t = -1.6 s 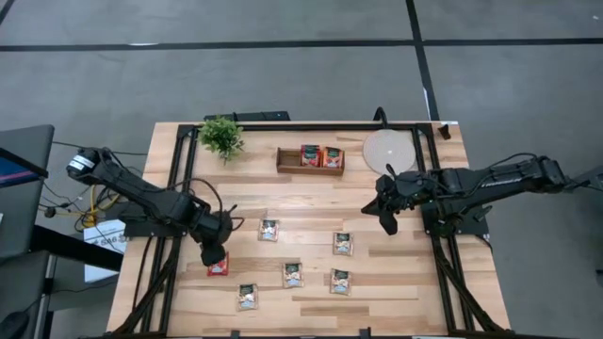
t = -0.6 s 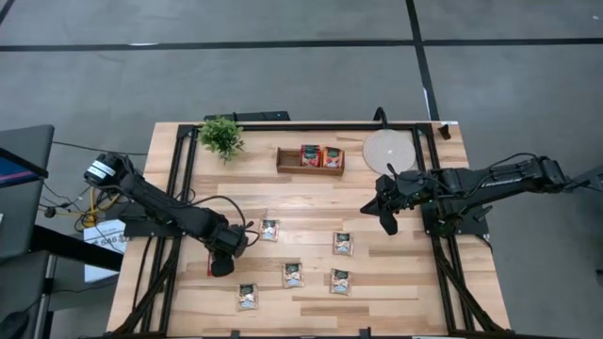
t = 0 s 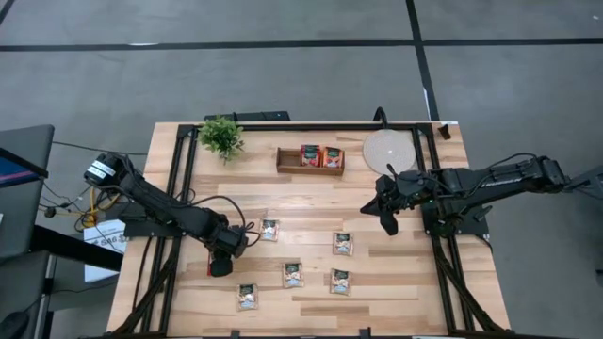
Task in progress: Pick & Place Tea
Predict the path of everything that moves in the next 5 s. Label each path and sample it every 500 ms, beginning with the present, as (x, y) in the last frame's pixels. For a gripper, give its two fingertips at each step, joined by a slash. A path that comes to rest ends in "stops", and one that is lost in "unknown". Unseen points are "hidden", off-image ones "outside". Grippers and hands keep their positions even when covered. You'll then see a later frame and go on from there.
red tea packet: (218, 264) (218, 264) (218, 264) (218, 263) (218, 263) (220, 263) (222, 264) (242, 239) (279, 201) (301, 185) (311, 177)
robot's left gripper: (226, 250)/(226, 257) (224, 252)/(225, 258) (226, 248)/(227, 255) (226, 250)/(226, 256) (226, 252)/(226, 253) (227, 256)/(227, 256) (229, 249)/(229, 249) (243, 231)/(243, 231) (279, 196)/(279, 196) (306, 182)/(306, 182) (313, 175)/(313, 175)
robot's right gripper: (361, 212)/(361, 212) (361, 212)/(361, 212) (361, 212)/(361, 211) (361, 212)/(361, 211) (361, 212)/(361, 211) (361, 212)/(361, 211) (361, 212)/(361, 211) (360, 211)/(360, 211) (349, 200)/(349, 198) (322, 190)/(323, 184) (314, 177)/(316, 168)

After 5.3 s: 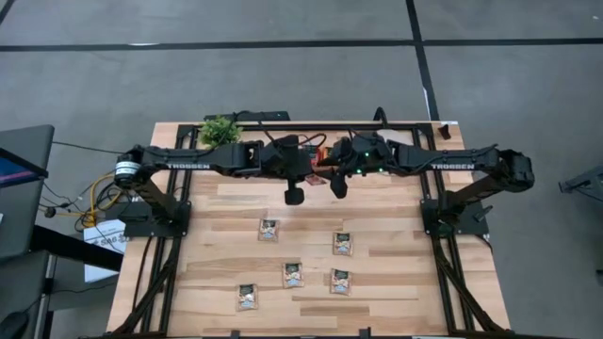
red tea packet: (314, 176) (316, 174) (317, 173) (318, 174) (319, 175) (319, 174) (319, 172) (307, 161) (306, 156) (308, 154) (310, 153)
robot's left gripper: (315, 172)/(315, 172) (314, 165)/(314, 165) (316, 166)/(316, 166) (318, 166)/(318, 166) (318, 166)/(318, 166) (318, 167)/(318, 167) (317, 158)/(318, 162) (278, 159)/(280, 165) (259, 172)/(262, 178) stops
robot's right gripper: (315, 174)/(317, 166) (315, 174)/(317, 166) (315, 173)/(317, 165) (316, 171)/(317, 167) (315, 170)/(316, 167) (315, 169)/(315, 169) (316, 165)/(316, 165) (309, 154)/(309, 154) (307, 142)/(307, 142) (311, 142)/(311, 142) (307, 138)/(307, 138)

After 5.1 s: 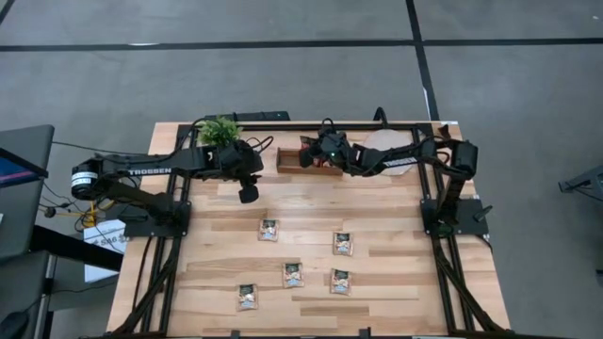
robot's left gripper: (260, 169)/(262, 176) (259, 170)/(261, 176) (259, 169)/(261, 176) (259, 169)/(261, 176) (257, 174)/(259, 180) (256, 183)/(258, 189) stops
robot's right gripper: (308, 139)/(308, 139) (308, 139)/(308, 139) (307, 140)/(308, 139) (306, 140)/(309, 139) (305, 151)/(307, 148) (343, 215)/(344, 211) (349, 231)/(349, 226) (350, 236)/(351, 232) stops

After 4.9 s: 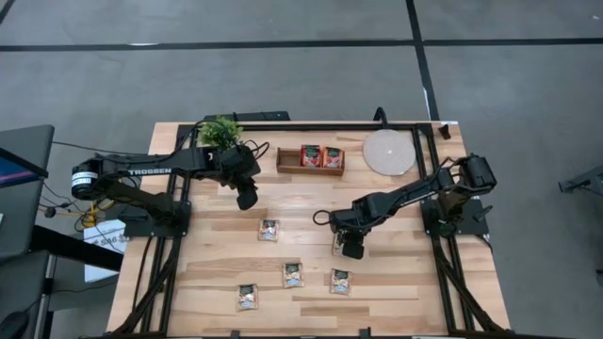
beige tea packet: (342, 245) (343, 245) (343, 246) (341, 247) (339, 249) (341, 247) (341, 245) (343, 239) (351, 220) stops
robot's right gripper: (350, 238)/(350, 234) (352, 236)/(353, 232) (352, 236)/(353, 232) (350, 241)/(351, 238) (346, 245)/(347, 241) (349, 241)/(350, 238) (353, 241)/(354, 239) (355, 232)/(356, 231) (361, 215)/(362, 214) (361, 223)/(362, 220) (360, 222)/(361, 222)

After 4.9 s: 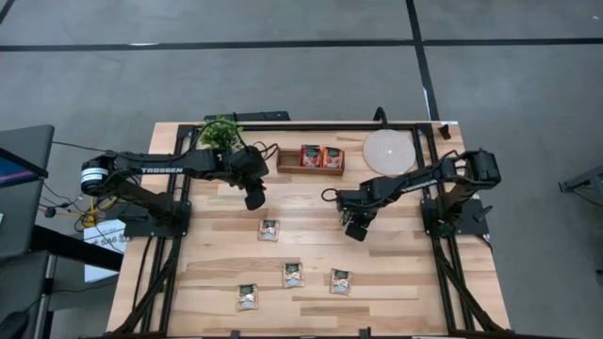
beige tea packet: (350, 219) (350, 218) (339, 207) (329, 196) (319, 186) (316, 186) (315, 184) (315, 183) (313, 183) (310, 181) (301, 167)
robot's left gripper: (265, 183)/(266, 189) (265, 183)/(266, 188) (274, 188)/(276, 193) (296, 182)/(296, 186) (303, 178)/(303, 181) (306, 164)/(308, 166) (318, 170)/(320, 173) (317, 165)/(320, 168) (316, 165)/(318, 166) (315, 166)/(315, 166) (306, 158)/(306, 158)
robot's right gripper: (360, 223)/(361, 221) (360, 222)/(361, 222) (361, 216)/(361, 216) (337, 192)/(337, 192) (323, 181)/(323, 181) (321, 182)/(321, 182) (320, 179)/(320, 179) (321, 176)/(321, 176) (320, 176)/(320, 176) (321, 183)/(321, 183) (353, 197)/(353, 197)

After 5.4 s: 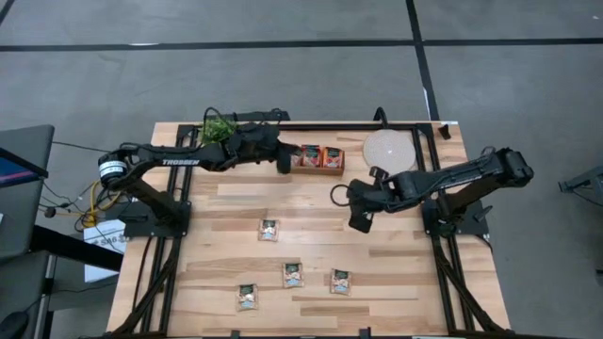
beige tea packet: (295, 156) (285, 147) (290, 144) (288, 147) (289, 146) (289, 147) (290, 149) (290, 152) stops
robot's left gripper: (299, 147)/(299, 147) (287, 136)/(287, 136) (293, 134)/(293, 134) (290, 136)/(290, 136) (291, 137)/(291, 137) (291, 135)/(291, 135) (295, 135)/(296, 135) (295, 136)/(296, 137) (297, 131)/(298, 132) (295, 137)/(296, 138) (290, 141)/(291, 143)
robot's right gripper: (355, 198)/(355, 198) (349, 184)/(349, 184) (349, 182)/(349, 182) stops

